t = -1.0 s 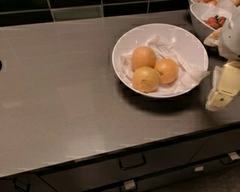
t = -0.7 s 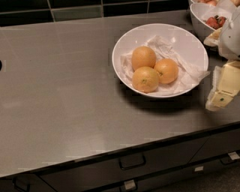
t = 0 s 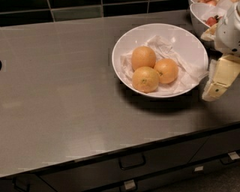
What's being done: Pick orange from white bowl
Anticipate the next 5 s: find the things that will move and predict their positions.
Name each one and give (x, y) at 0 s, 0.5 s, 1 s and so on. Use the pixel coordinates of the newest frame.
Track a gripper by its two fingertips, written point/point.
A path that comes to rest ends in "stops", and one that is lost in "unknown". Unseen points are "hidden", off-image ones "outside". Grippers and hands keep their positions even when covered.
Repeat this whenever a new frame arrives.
robot gripper: (202, 37)/(206, 99) (196, 35)/(201, 94) (190, 33)/(196, 89) (183, 37)/(191, 85) (176, 41)/(185, 82) (171, 45)/(180, 79) (169, 50)/(176, 78) (167, 54)/(172, 78) (166, 56)/(171, 78) (165, 56)/(169, 80) (163, 57)/(168, 82)

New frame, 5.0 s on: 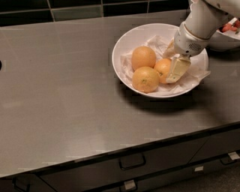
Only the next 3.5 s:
orange: (166, 71) (166, 71) (166, 72) (167, 72) (167, 72) (166, 70) (165, 65) (169, 59)
orange: (144, 59) (144, 59) (144, 59) (145, 60) (146, 61) (146, 61) (150, 62) (150, 62)
robot gripper: (163, 57)/(168, 82) (161, 58)/(166, 84) (160, 60)/(165, 85) (160, 61)/(165, 86) (160, 60)/(165, 85) (160, 58)/(165, 83) (159, 52)/(165, 78) (162, 46)/(168, 75)

